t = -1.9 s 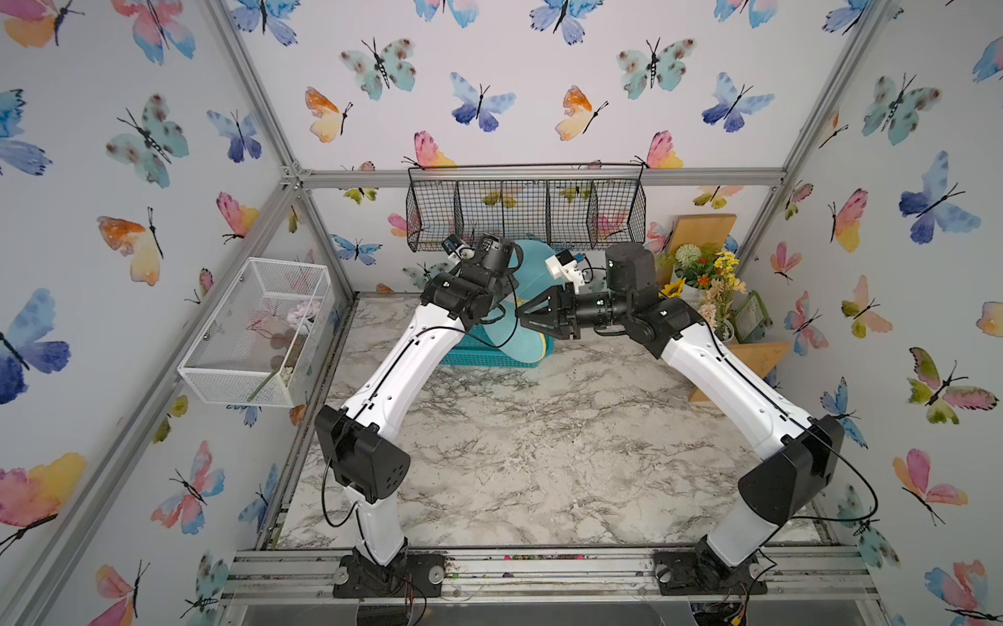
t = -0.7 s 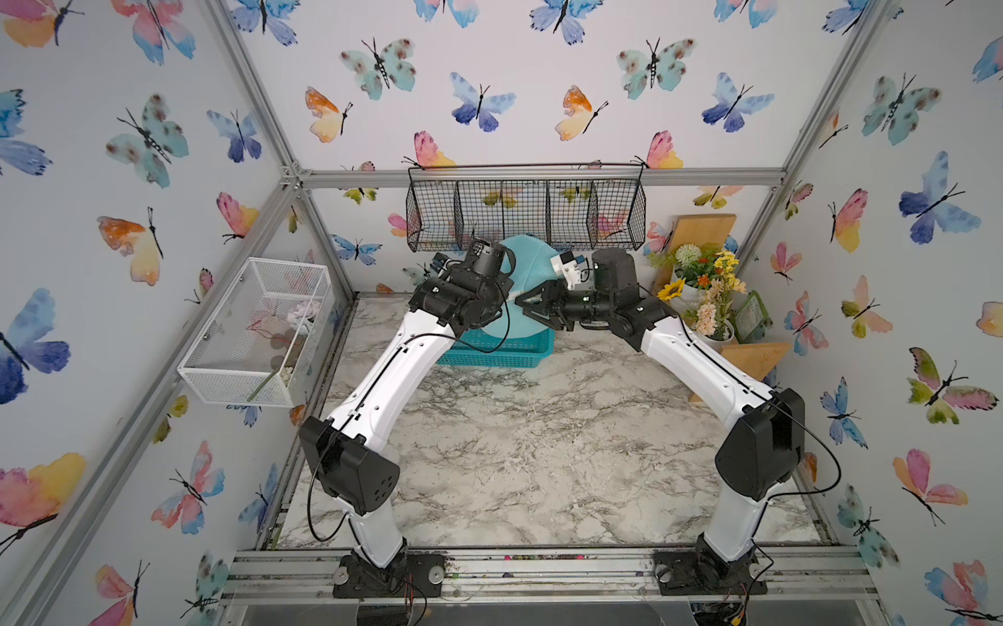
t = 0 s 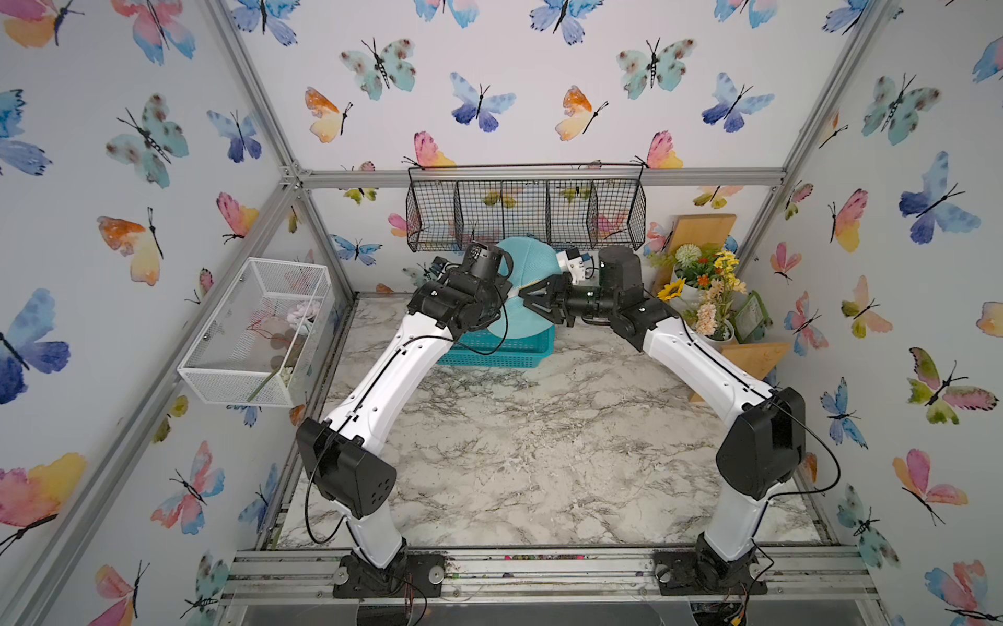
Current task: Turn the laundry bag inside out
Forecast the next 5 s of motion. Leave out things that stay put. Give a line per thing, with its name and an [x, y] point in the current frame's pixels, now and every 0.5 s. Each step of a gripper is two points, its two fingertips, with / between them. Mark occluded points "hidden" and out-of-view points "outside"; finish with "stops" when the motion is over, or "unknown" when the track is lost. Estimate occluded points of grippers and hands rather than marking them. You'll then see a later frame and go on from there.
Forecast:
light blue mesh laundry bag with yellow trim: [520, 288] [519, 297] [511, 305] [512, 304] [514, 307] [514, 315] [518, 322] [535, 328] [540, 333] [544, 332] [546, 340]
robot's left gripper: [497, 295]/[498, 294] [495, 298]/[496, 297] [493, 296]/[493, 295] [493, 296]/[494, 295] [495, 297]/[496, 296] [493, 299]/[494, 299] [468, 312]/[496, 287] [490, 305]/[521, 300] [507, 328]/[538, 345] [503, 315]/[535, 337] [534, 318]/[556, 335]
robot's right gripper: [521, 291]/[526, 301] [522, 295]/[525, 306] [521, 315]/[525, 327] [520, 304]/[523, 316] [521, 296]/[521, 307] [522, 306]/[522, 307] [526, 311]/[526, 312] [536, 311]/[536, 311] [538, 316]/[538, 317] [540, 315]/[540, 316] [543, 326]/[543, 326]

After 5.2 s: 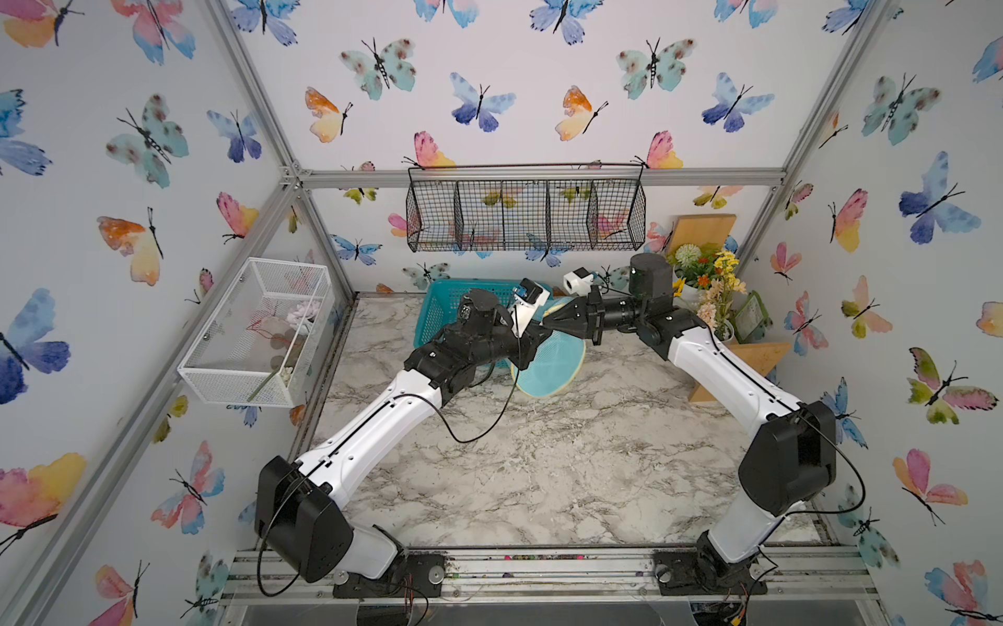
light blue mesh laundry bag with yellow trim: [547, 344] [525, 326] [486, 312] [502, 309] [523, 318] [530, 320] stops
robot's left gripper: [548, 328]/[551, 331] [530, 328]/[531, 329] [500, 318]/[502, 319] [510, 302]/[511, 303] [528, 300]/[529, 301] [532, 303]/[533, 302] [534, 301]/[535, 301] [534, 306]/[536, 306] [535, 305]/[537, 305] [536, 307]/[537, 307] [527, 309]/[528, 309]
robot's right gripper: [543, 323]/[543, 323] [550, 324]/[550, 324] [591, 304]/[590, 305] [572, 259]/[571, 269] [551, 293]/[552, 303] [553, 283]/[553, 293] [547, 277]/[547, 287] [544, 274]/[543, 282] [538, 283]/[540, 290] [536, 288]/[537, 291] [552, 294]/[553, 295]

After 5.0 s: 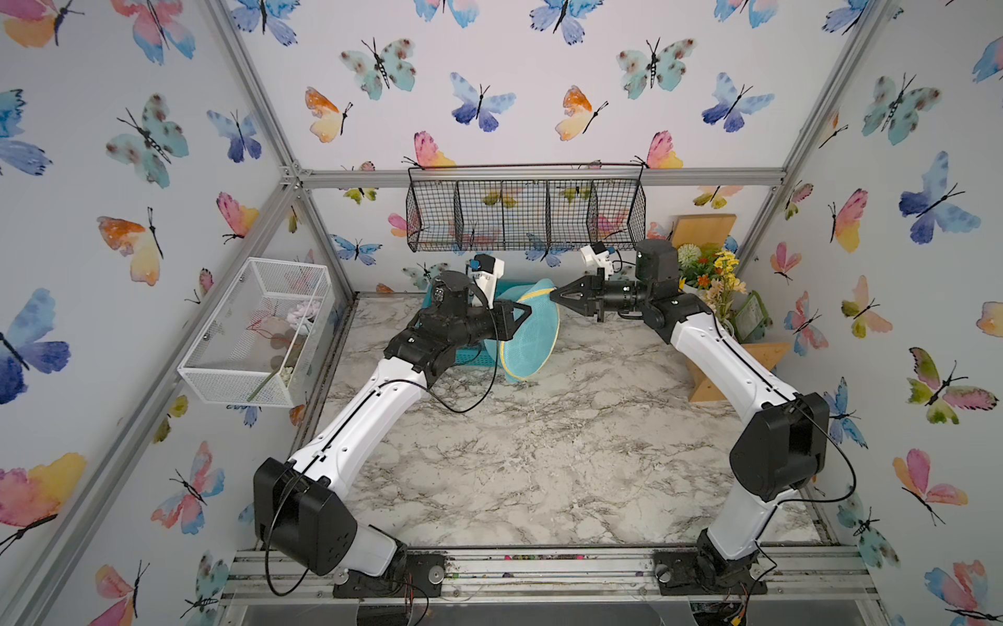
light blue mesh laundry bag with yellow trim: [527, 327] [520, 329] [571, 301] [553, 324] [543, 320] [547, 328] [554, 332] [556, 333] [541, 322] [526, 311] [558, 305]
robot's left gripper: [527, 309]/[528, 309] [517, 312]/[518, 312] [518, 317]/[546, 323] [543, 297]/[577, 318] [522, 291]/[559, 315] [509, 276]/[547, 305] [520, 286]/[557, 315] [527, 300]/[557, 324] [550, 308]/[551, 309] [527, 309]/[528, 310] [517, 317]/[544, 335]
robot's right gripper: [552, 294]/[553, 295] [559, 298]/[559, 299] [564, 276]/[564, 277] [556, 289]/[556, 289] [550, 292]/[550, 292] [547, 300]/[547, 301] [546, 301]/[546, 301] [546, 299]/[546, 300] [545, 299]/[545, 299] [566, 288]/[566, 289] [565, 282]/[565, 282]

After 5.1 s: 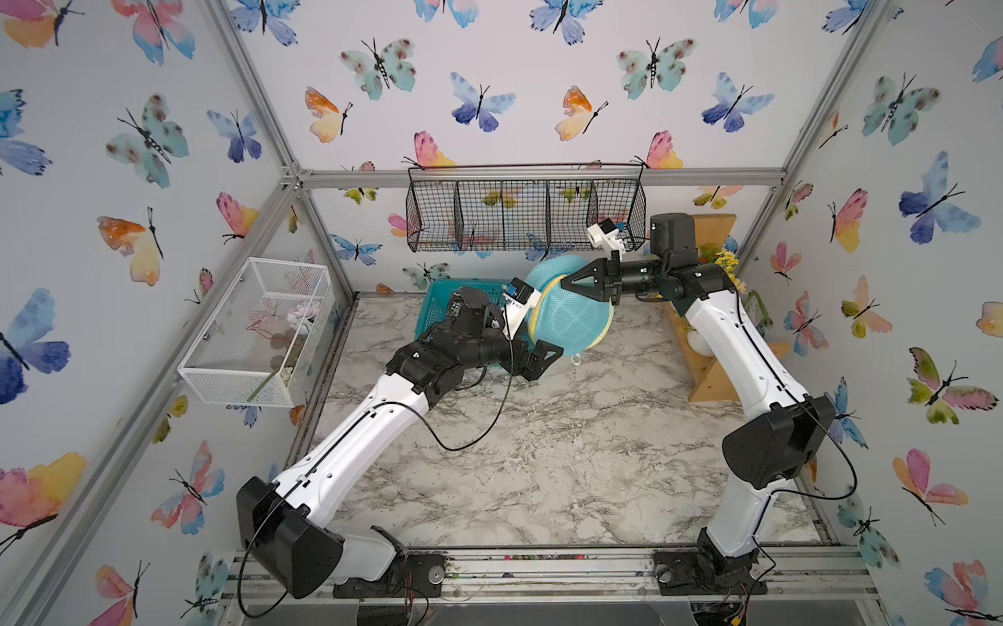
light blue mesh laundry bag with yellow trim: [569, 304] [541, 304] [547, 310] [549, 322] [523, 316] [493, 291] [517, 291] [580, 291] [572, 307] [541, 320] [528, 308]
robot's left gripper: [529, 327]/[561, 350] [519, 290]/[558, 316] [490, 285]/[531, 310] [511, 287]/[550, 318] [536, 306]/[543, 312] [535, 304]/[537, 306] [528, 290]/[529, 291] [517, 305]/[545, 324] [526, 288]/[560, 312] [530, 290]/[563, 316] [547, 299]/[548, 299]
robot's right gripper: [561, 284]/[561, 284] [556, 291]/[556, 292] [552, 296]/[552, 296] [543, 302]/[543, 302] [538, 305]/[538, 306] [547, 297]/[547, 298] [571, 280]/[571, 280] [567, 276]/[567, 276] [554, 285]/[554, 285] [543, 292]/[543, 293] [545, 289]/[545, 289]

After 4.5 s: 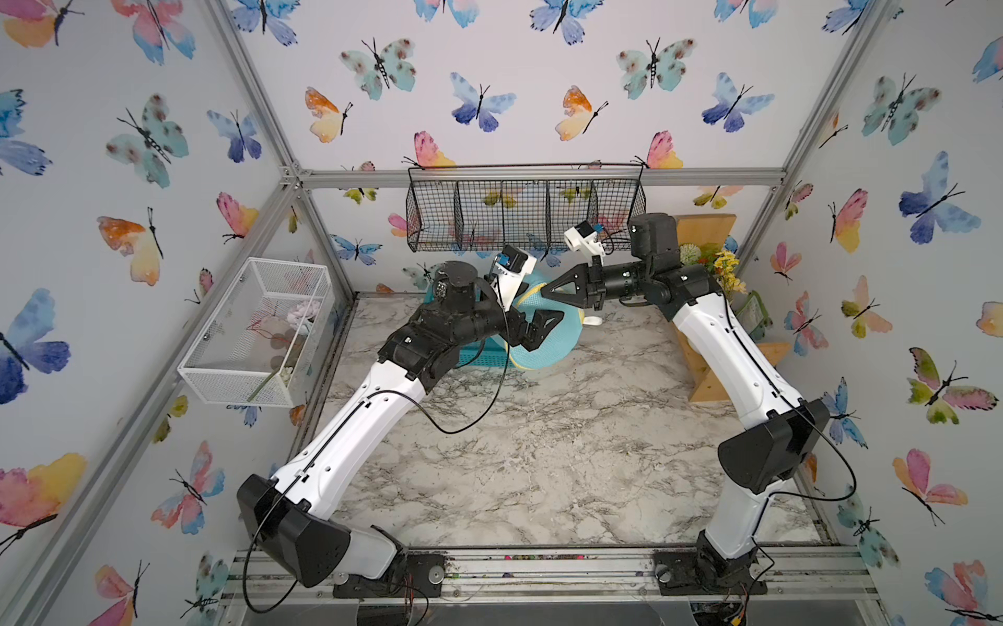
light blue mesh laundry bag with yellow trim: [542, 321] [529, 309] [518, 300] [517, 305] [517, 298] [513, 304] [510, 314] [509, 311] [504, 315] [486, 317] [526, 383]
robot's left gripper: [529, 289]/[563, 316] [547, 300]/[548, 300] [535, 296]/[536, 297] [528, 291]/[529, 291] [539, 289]/[540, 290] [533, 294]/[534, 294] [521, 302]/[522, 302] [514, 286]/[516, 286] [488, 277]/[489, 277] [467, 268]/[468, 267] [524, 360]/[525, 359]
robot's right gripper: [543, 292]/[543, 292] [545, 289]/[545, 290] [558, 289]/[558, 289] [556, 298]/[556, 298] [548, 266]/[548, 267] [542, 283]/[542, 283] [552, 306]/[552, 306] [566, 303]/[566, 303] [558, 319]/[558, 319] [575, 276]/[575, 288] [610, 267]/[608, 278]

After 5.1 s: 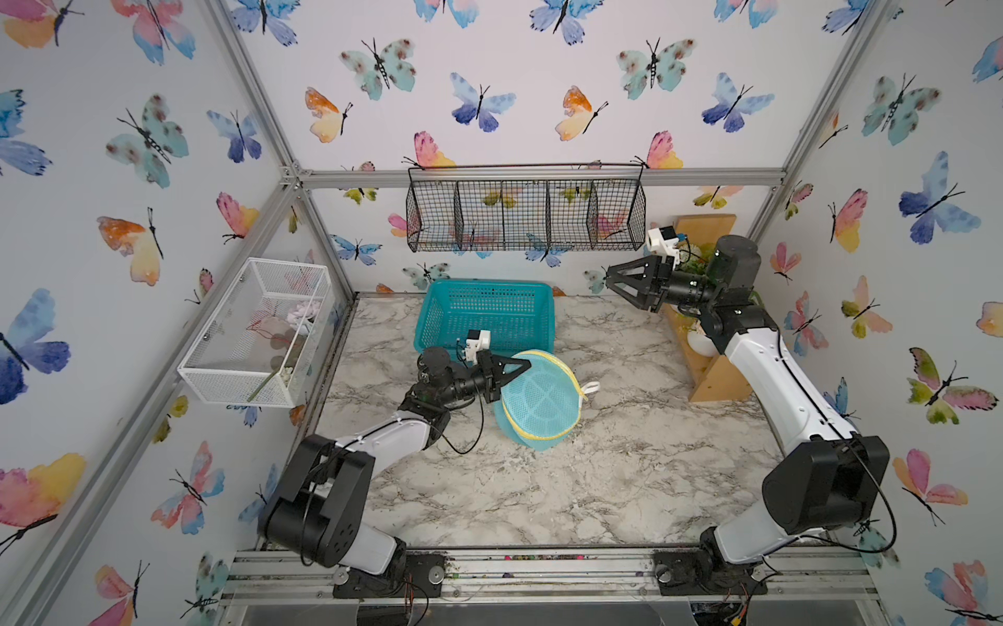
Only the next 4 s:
light blue mesh laundry bag with yellow trim: [538, 399] [550, 421] [542, 410] [536, 401] stops
robot's left gripper: [529, 365]/[529, 364] [540, 390]/[540, 382] [527, 344]/[544, 329] [453, 334]/[488, 325] [358, 384]/[402, 373] [347, 388]/[387, 371] [355, 380]/[396, 367] [365, 401]/[405, 388] [375, 395]/[414, 386]
robot's right gripper: [610, 271]/[608, 282] [611, 274]/[609, 285] [615, 268]/[616, 279] [629, 274]/[645, 281] [655, 361]/[694, 362] [656, 362]/[697, 362] [653, 386]/[692, 386] stops

